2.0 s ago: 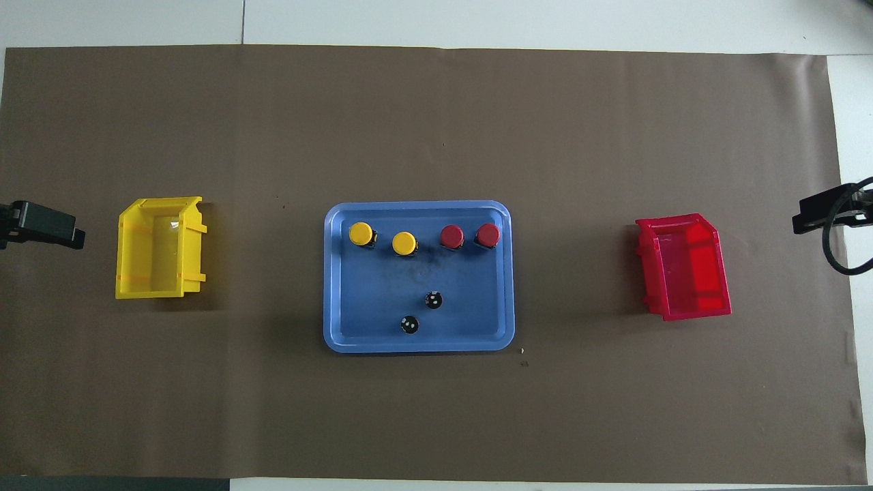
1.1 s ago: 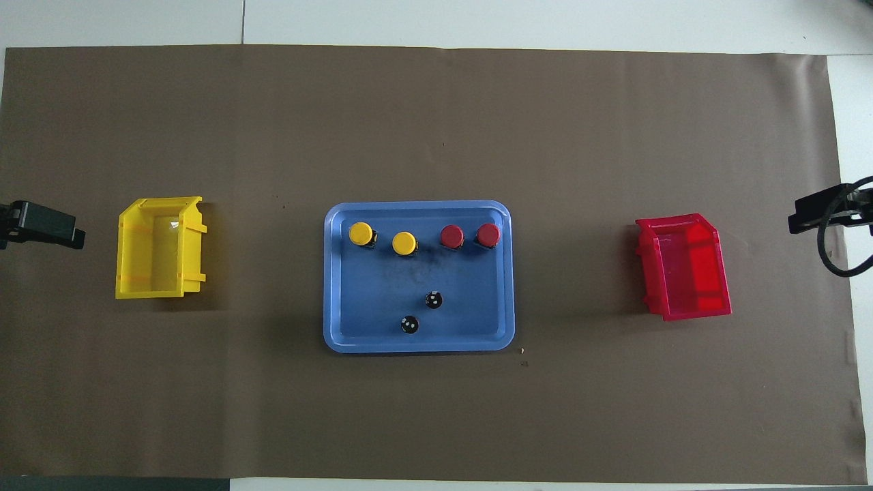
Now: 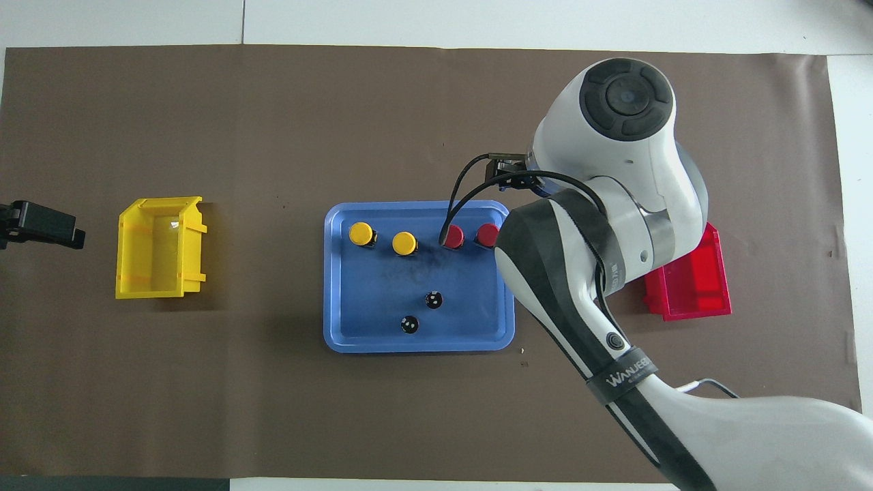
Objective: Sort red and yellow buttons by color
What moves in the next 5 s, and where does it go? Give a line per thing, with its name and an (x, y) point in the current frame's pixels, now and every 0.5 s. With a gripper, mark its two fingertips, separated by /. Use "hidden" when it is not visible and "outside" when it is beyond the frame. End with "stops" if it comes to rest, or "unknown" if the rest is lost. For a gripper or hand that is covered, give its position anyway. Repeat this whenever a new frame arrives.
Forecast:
red button: (487, 236) (487, 236) hidden hidden hidden (588, 219) (631, 248) (673, 276) (686, 292) (687, 293) hidden
yellow button: (362, 235) (362, 235) (362, 235) (362, 235) (362, 235) (362, 235) (362, 235) (362, 235) (364, 238) (364, 242) (253, 238)
robot's left gripper: (74, 239)/(2, 240) (75, 240)/(2, 241) (92, 249)/(20, 247) (248, 251)/(178, 254) (317, 238)/(259, 238) (355, 228)/(303, 229) (369, 228)/(324, 230) (378, 230)/(338, 234) (372, 231)/(345, 234) (373, 234)/(351, 237) (273, 232)/(246, 235)
robot's right gripper: (559, 193)/(502, 187) (520, 224)/(469, 220) (511, 234)/(471, 232) (505, 236)/(476, 234) (506, 224)/(483, 223) (652, 216)/(625, 218) (731, 259)/(707, 263) (715, 276)/(693, 281) (705, 286)/(684, 291) (714, 281)/(680, 289) (716, 248)/(678, 255)

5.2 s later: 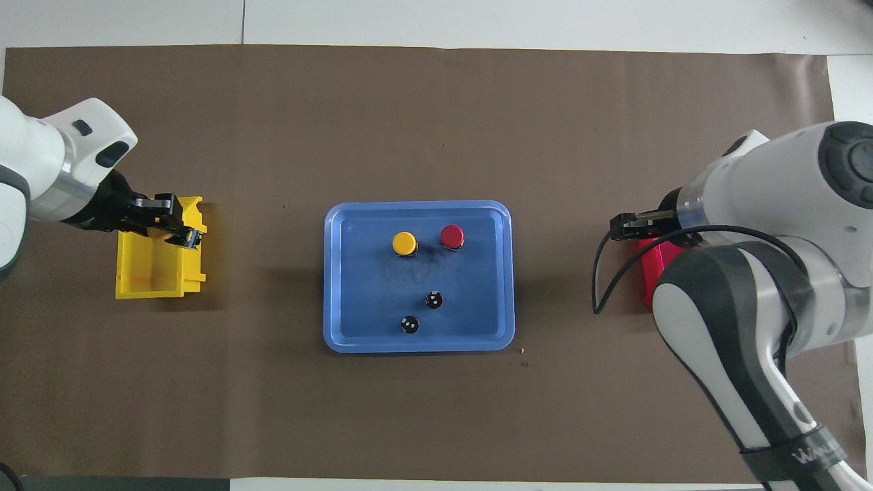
red button: (452, 237) (452, 237) (452, 237) hidden hidden hidden (696, 229) (700, 239) (696, 249) (687, 254) (683, 255)
yellow button: (173, 233) (141, 247) (148, 252) (152, 255) (155, 257) (155, 258) (156, 257) (157, 256) hidden (157, 256) (157, 256)
robot's left gripper: (176, 227)/(150, 228) (137, 240)/(112, 241) (148, 244)/(124, 247) (154, 248)/(131, 250) (158, 250)/(134, 253) (160, 253)/(134, 256) (155, 248)/(115, 253) (200, 222)/(156, 229) (371, 228)/(328, 237) (409, 228)/(368, 237) (422, 236)/(380, 245)
robot's right gripper: (655, 230)/(615, 233) (488, 215)/(449, 213) (472, 216)/(436, 214) (467, 234)/(433, 235) (464, 238)/(441, 238) (476, 229)/(453, 228) (653, 213)/(625, 216) (721, 226)/(697, 233) (715, 241)/(692, 248) (701, 245)/(680, 252) (696, 248)/(673, 256)

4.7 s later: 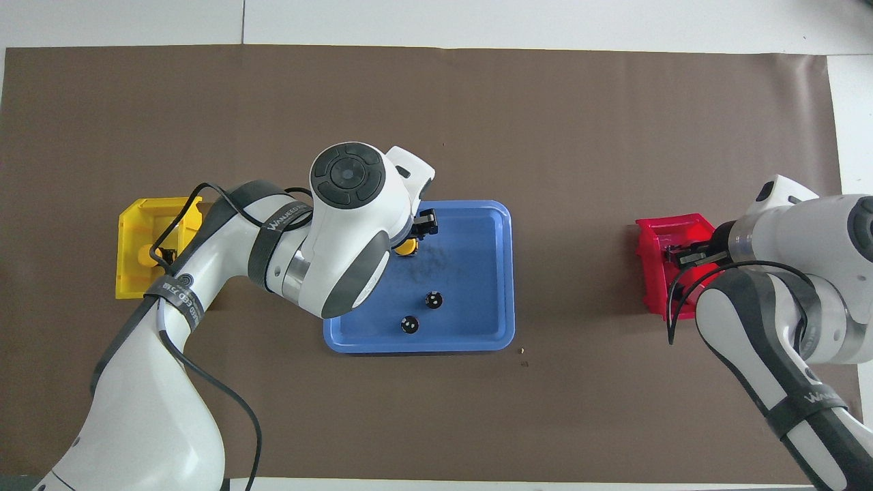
yellow button: (404, 244) (404, 244) (409, 244) (338, 228) (178, 203) (143, 210) (151, 219) (152, 222) (153, 224) stops
robot's left gripper: (416, 232)/(375, 241) (423, 238)/(383, 247) (418, 240)/(388, 246) (402, 237)/(380, 242) (183, 198)/(156, 199) (142, 205)/(117, 207) (153, 214)/(130, 217) (158, 221)/(135, 224) (151, 222)/(129, 226) (154, 220)/(132, 224) (159, 224)/(136, 229)
robot's right gripper: (698, 247)/(677, 253) (700, 246)/(671, 256) (728, 225)/(696, 235) (813, 212)/(748, 225) outside/(817, 225) outside/(823, 243) outside/(839, 227) stops

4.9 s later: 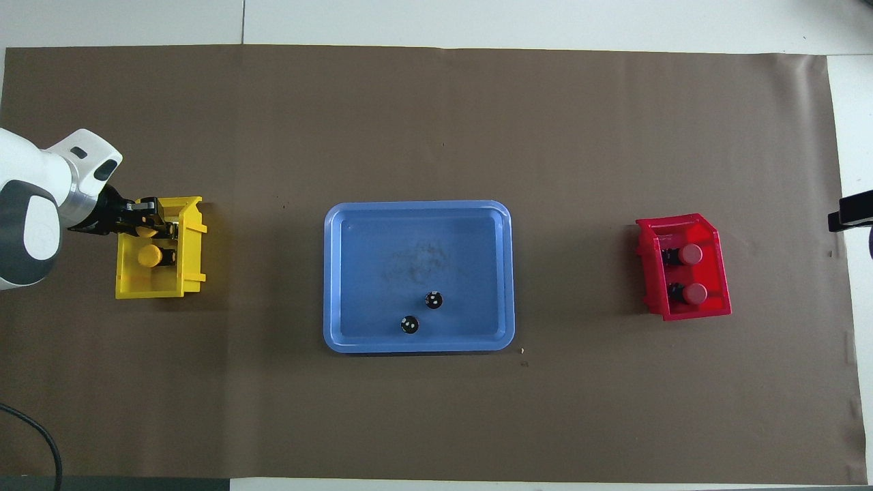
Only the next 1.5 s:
robot's left gripper: (158, 224)/(136, 228) (161, 223)/(132, 229) (134, 196)/(80, 205) (110, 206)/(43, 214)

